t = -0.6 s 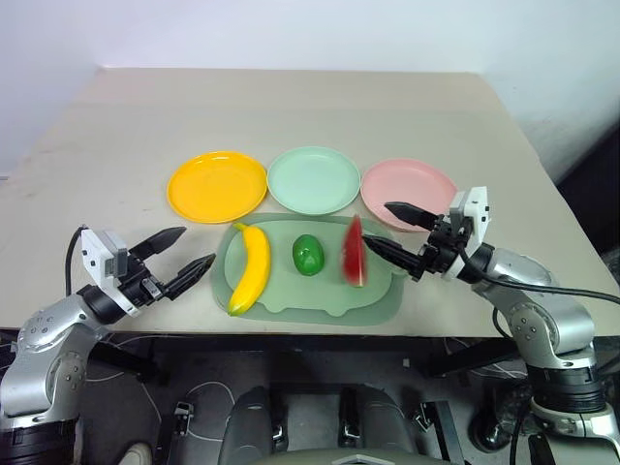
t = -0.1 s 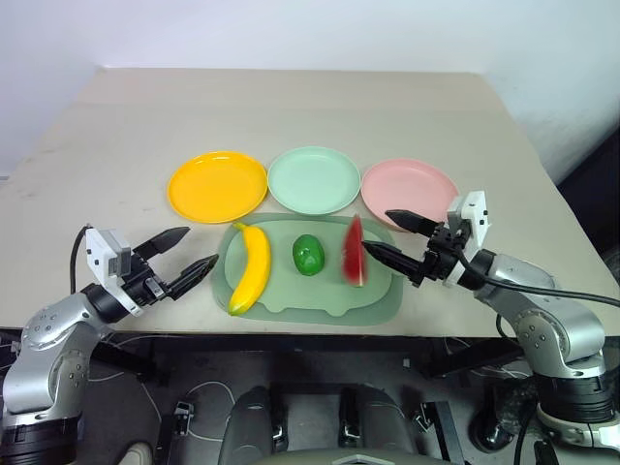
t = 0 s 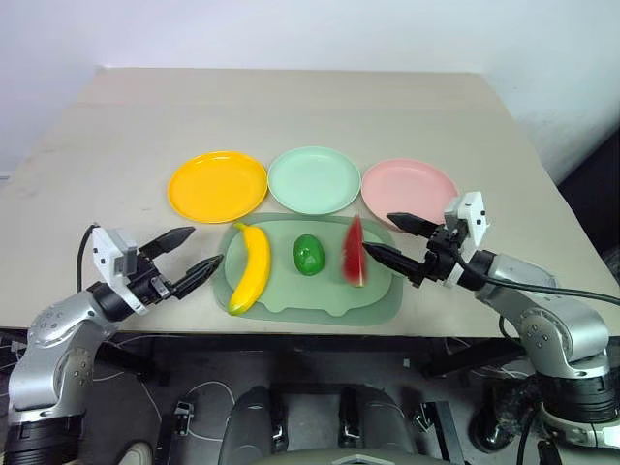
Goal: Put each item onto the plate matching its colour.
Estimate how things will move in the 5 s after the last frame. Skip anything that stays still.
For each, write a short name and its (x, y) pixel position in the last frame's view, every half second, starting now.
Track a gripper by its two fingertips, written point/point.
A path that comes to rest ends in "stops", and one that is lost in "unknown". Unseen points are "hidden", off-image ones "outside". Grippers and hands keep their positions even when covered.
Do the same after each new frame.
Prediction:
red watermelon slice: (354, 253) (356, 251) (358, 249) (360, 229) (379, 165) (403, 176) (413, 178) stops
green lime: (308, 255) (308, 255) (307, 255) (307, 255) (306, 255) (299, 256) (299, 256) (298, 248) (296, 238) (294, 228) (304, 169)
yellow plate: (217, 186) (216, 186) (215, 186) (215, 186) (213, 187) (204, 189) stops
left gripper: (195, 228)/(224, 255) (208, 225)/(235, 254) (218, 223)/(244, 253) (218, 222)/(243, 252) (215, 226)/(242, 255) (212, 228)/(239, 258) (205, 225)/(233, 255) (206, 225)/(234, 255) (206, 226)/(234, 256) (206, 228)/(233, 258) (200, 230)/(229, 260)
right gripper: (387, 215)/(362, 243) (375, 231)/(348, 249) (365, 244)/(339, 255) (362, 230)/(348, 243) (383, 170)/(366, 181) (403, 175)/(388, 188) (406, 156)/(374, 174) (360, 186)/(334, 203) (329, 203)/(310, 218) (299, 220)/(286, 233) (306, 164)/(294, 174)

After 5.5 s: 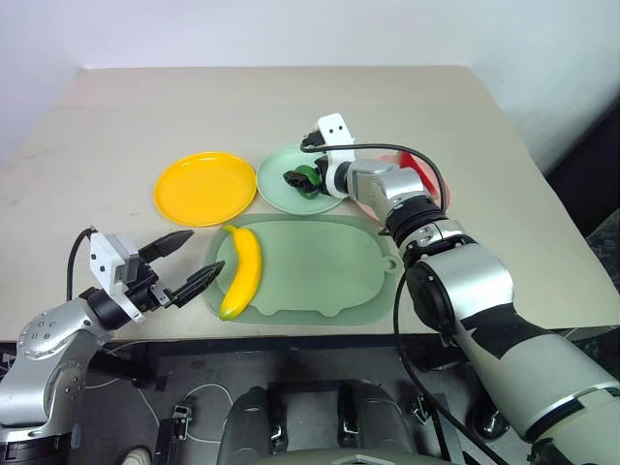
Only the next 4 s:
red watermelon slice: (415, 177) (417, 178) (418, 179) (423, 180) stops
yellow banana: (244, 272) (246, 272) (248, 271) (250, 268) (252, 265) (251, 258) (245, 213) (229, 178) (210, 158)
yellow plate: (204, 189) (208, 188) (210, 188) (214, 187) (217, 186) stops
left gripper: (194, 232)/(225, 262) (193, 228)/(230, 253) (198, 225)/(241, 243) (219, 233)/(257, 244) (241, 243)/(272, 249) (245, 242)/(265, 247) (236, 203)/(258, 208) (219, 169)/(241, 172) (200, 143)/(224, 144)
right gripper: (313, 163)/(283, 175) (315, 185)/(292, 212) (320, 224)/(305, 262) (336, 217)/(320, 252) (353, 206)/(332, 237) (354, 201)/(330, 231) stops

